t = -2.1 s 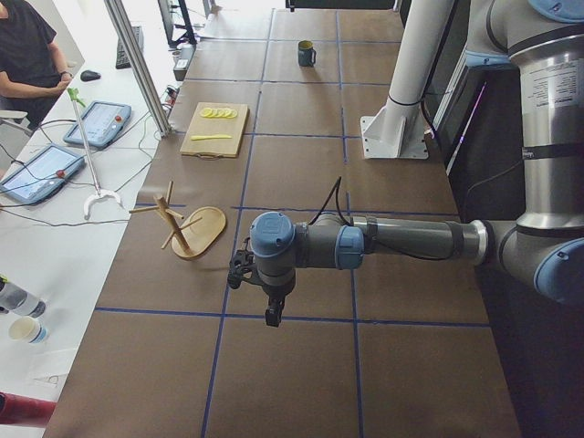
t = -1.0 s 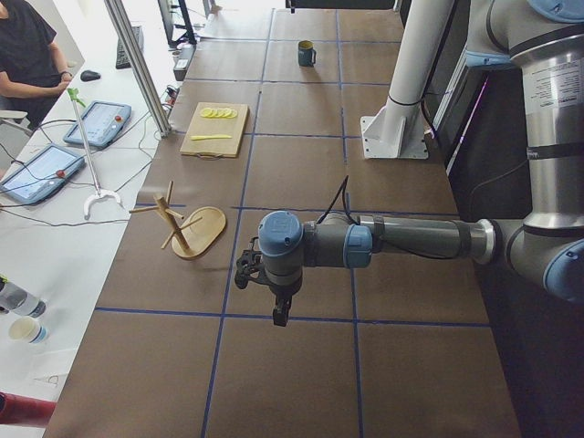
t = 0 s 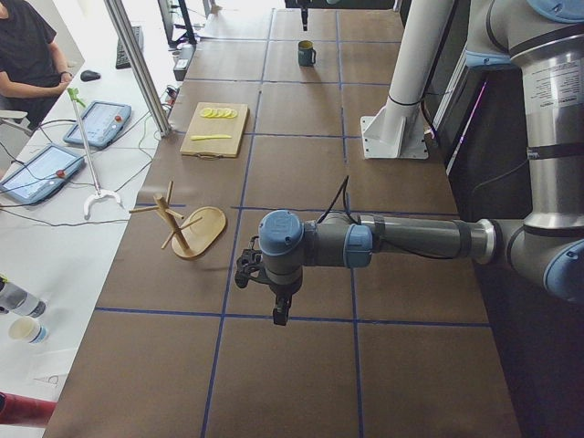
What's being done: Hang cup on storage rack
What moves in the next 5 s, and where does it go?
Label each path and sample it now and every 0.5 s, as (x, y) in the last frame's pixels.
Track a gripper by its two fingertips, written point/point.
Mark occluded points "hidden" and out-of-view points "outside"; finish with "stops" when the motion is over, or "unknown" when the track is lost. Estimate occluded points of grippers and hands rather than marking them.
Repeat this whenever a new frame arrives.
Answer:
dark teal mug: (307, 54) (307, 54) (306, 54) (305, 53) (302, 60) (298, 82) (297, 103) (296, 120) (295, 122) stops
robot's left gripper: (284, 319)/(291, 287) (284, 319)/(291, 287) (284, 319)/(291, 286) (284, 319)/(291, 286) (284, 319)/(291, 286) (282, 317)/(290, 285) (279, 313)/(288, 282) (276, 307)/(286, 276) (274, 304)/(286, 274) stops
robot's right gripper: (307, 33)/(307, 26) (305, 42)/(306, 36) (307, 48)/(308, 41) (308, 47)/(308, 46) (301, 50)/(302, 50) (299, 74)/(300, 74) (301, 101)/(301, 100) (300, 112)/(301, 112) (299, 114)/(300, 114) stops

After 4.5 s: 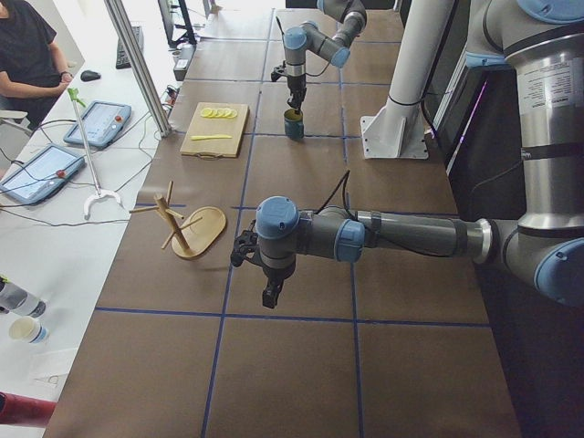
robot's left gripper: (274, 303)/(285, 273) (274, 300)/(286, 271) (264, 266)/(282, 242) (260, 198)/(280, 181) (277, 148)/(297, 135) (288, 134)/(306, 124) (292, 134)/(308, 123) (298, 136)/(312, 126) (294, 136)/(307, 127) (296, 136)/(305, 129) (299, 135)/(305, 131)
robot's right gripper: (298, 116)/(299, 115) (297, 118)/(299, 116) (292, 107)/(301, 99) (287, 82)/(298, 76) (282, 73)/(293, 66) (280, 70)/(291, 64) (280, 68)/(291, 63) (281, 68)/(292, 62) (278, 62)/(290, 56) (276, 57)/(287, 51) (276, 57)/(287, 51)

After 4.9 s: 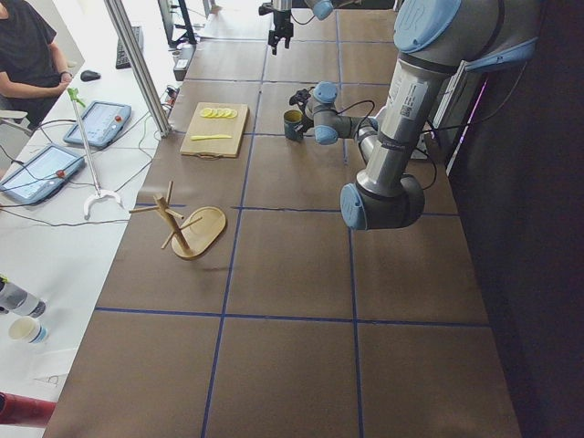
dark teal mug: (294, 125) (279, 123) (264, 121) (251, 120) (240, 120) (228, 122) (219, 126) (210, 132) (197, 135) (182, 137) (182, 149)
robot's left gripper: (299, 135)/(305, 131) (299, 131)/(303, 129) (279, 128)/(282, 125) (261, 133)/(263, 129) (253, 132)/(255, 128) (245, 131)/(247, 126) (240, 134)/(240, 128) (232, 135)/(231, 130) (220, 139)/(218, 133) (204, 136)/(202, 132) (200, 149)/(197, 145)

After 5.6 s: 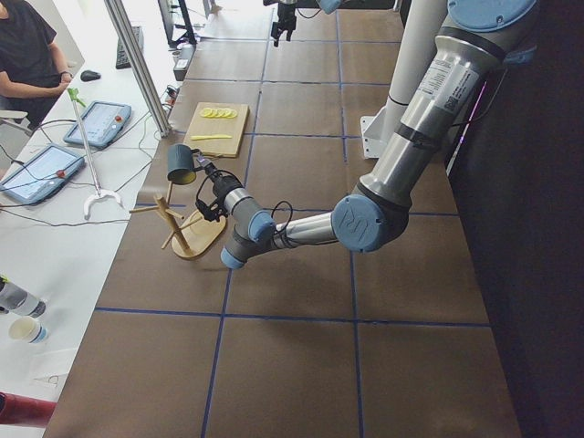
dark teal mug: (182, 164) (180, 167) (179, 170) (181, 177) (182, 184) (181, 186) stops
robot's left gripper: (202, 161)/(200, 158) (205, 167)/(202, 163) (199, 166)/(196, 163) (202, 176)/(199, 173) (204, 181)/(201, 178) (203, 185)/(200, 182) (203, 185)/(198, 181) (208, 191)/(195, 178) (206, 191)/(192, 178) (190, 187)/(176, 169) (190, 213)/(182, 186)

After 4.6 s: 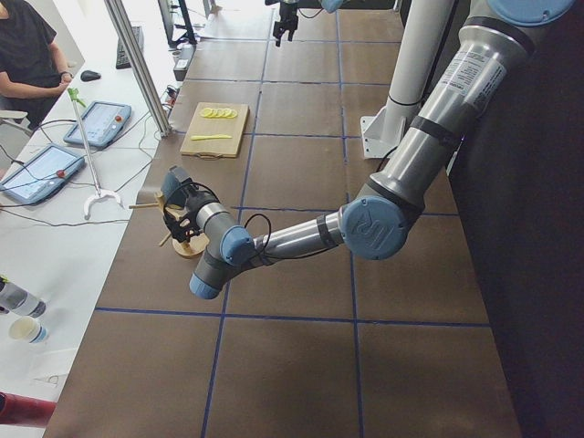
robot's left gripper: (187, 191)/(174, 169) (189, 224)/(183, 194) (174, 247)/(167, 214) (139, 261)/(132, 225) (112, 285)/(113, 247) (102, 285)/(113, 250) (160, 273)/(169, 242) (249, 271)/(254, 242) (292, 283)/(295, 252) (283, 285)/(288, 253) (263, 299)/(266, 266)
robot's right gripper: (279, 49)/(290, 43) (279, 49)/(290, 43) (278, 46)/(289, 41) (278, 46)/(288, 40) (275, 41)/(285, 35) (275, 29)/(281, 20) (275, 18)/(278, 8) (278, 9)/outside (284, 6)/outside (288, 7)/outside (291, 6)/outside

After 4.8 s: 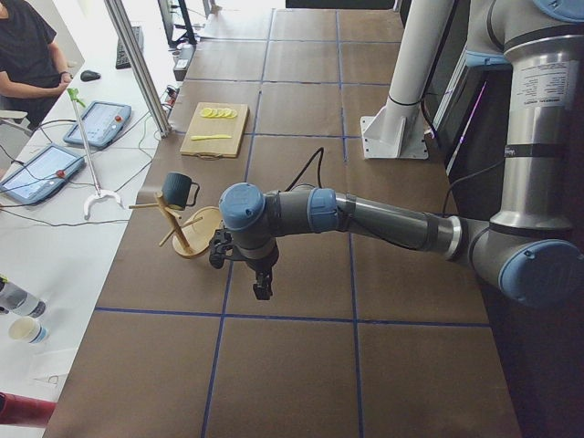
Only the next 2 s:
robot's left gripper: (270, 293)/(274, 261) (264, 306)/(267, 272) (261, 306)/(265, 273) (266, 310)/(269, 276) (267, 311)/(271, 278)
robot's right gripper: (289, 7)/outside (296, 7)/outside (300, 8)/(297, 1) stops

